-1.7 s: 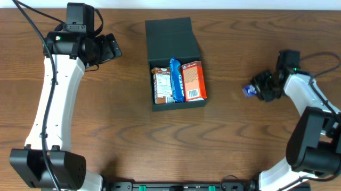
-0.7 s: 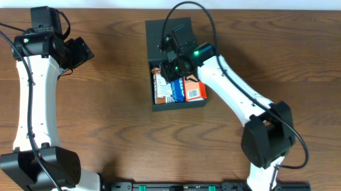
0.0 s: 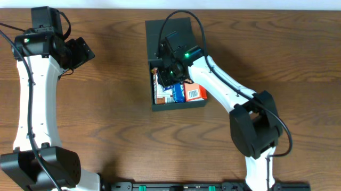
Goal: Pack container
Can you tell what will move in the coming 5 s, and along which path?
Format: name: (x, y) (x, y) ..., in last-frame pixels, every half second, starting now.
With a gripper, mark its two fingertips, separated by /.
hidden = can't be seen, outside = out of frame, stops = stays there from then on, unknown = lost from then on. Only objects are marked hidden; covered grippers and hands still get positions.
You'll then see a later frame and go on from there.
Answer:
robot's left gripper: (62, 70)/(87, 55) (62, 70)/(87, 55) (62, 70)/(87, 55) (68, 64)/(85, 54) (121, 60)/(122, 60) (127, 64)/(128, 63) (127, 63)/(128, 63) (129, 52)/(129, 52) (141, 54)/(141, 53) (143, 51)/(143, 51) (140, 49)/(140, 49)
robot's right gripper: (160, 82)/(167, 80) (159, 83)/(167, 82) (149, 77)/(172, 77) (168, 44)/(171, 44) (223, 51)/(223, 51) (205, 83)/(205, 83) (202, 84)/(202, 84) (209, 53)/(209, 53) (199, 54)/(199, 54) (191, 46)/(191, 46) (188, 44)/(188, 44)

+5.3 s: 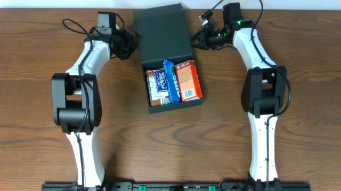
dark green box with hinged lid: (168, 58) (169, 63) (171, 68) (172, 72) (174, 85) (174, 85) (174, 87) (174, 90) stops
robot's left gripper: (137, 43)/(137, 43) (139, 28)/(139, 28) (142, 24)/(142, 24) (138, 7)/(139, 7) (146, 30)/(146, 30) (185, 66)/(185, 66) (190, 92)/(190, 92) (187, 92)/(187, 92) stops
robot's right gripper: (187, 43)/(187, 43) (190, 38)/(190, 38) (193, 29)/(193, 29) (202, 20)/(202, 20) (227, 26)/(227, 26) (264, 41)/(264, 41) (267, 45)/(267, 45) (271, 46)/(271, 46) (283, 54)/(283, 54) (238, 82)/(238, 82) (197, 117)/(197, 117)

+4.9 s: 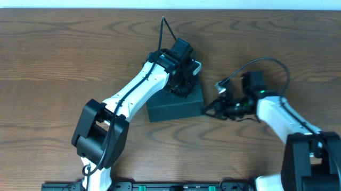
dark green box with hinged lid: (174, 92) (173, 89) (172, 87) stops
robot's left gripper: (187, 93)/(187, 93) (186, 93)/(186, 93) (186, 93)/(186, 94) (185, 93)/(185, 94) (183, 87)/(184, 87) (120, 49)/(136, 53) (95, 74)/(126, 78) (95, 76)/(126, 80) (76, 66)/(111, 70) (57, 106)/(92, 103) (72, 122)/(101, 118)
robot's right gripper: (200, 114)/(200, 114) (190, 113)/(190, 113) (191, 111)/(191, 111) (198, 107)/(198, 107) (221, 90)/(221, 90) (219, 82)/(242, 80) (217, 95)/(239, 95) (216, 109)/(238, 111) stops

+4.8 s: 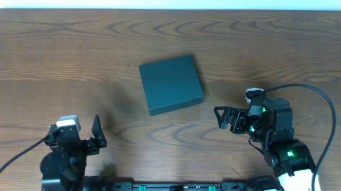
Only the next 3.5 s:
robot's left gripper: (66, 120)/(97, 116) (76, 120)/(104, 117) (79, 117)/(105, 113) stops
robot's right gripper: (216, 109)/(238, 111) (216, 109)/(238, 111) (216, 109)/(238, 111) (216, 109)/(238, 111) (216, 109)/(238, 111) (230, 118)/(257, 114) (232, 120)/(259, 116) (232, 119)/(260, 116)

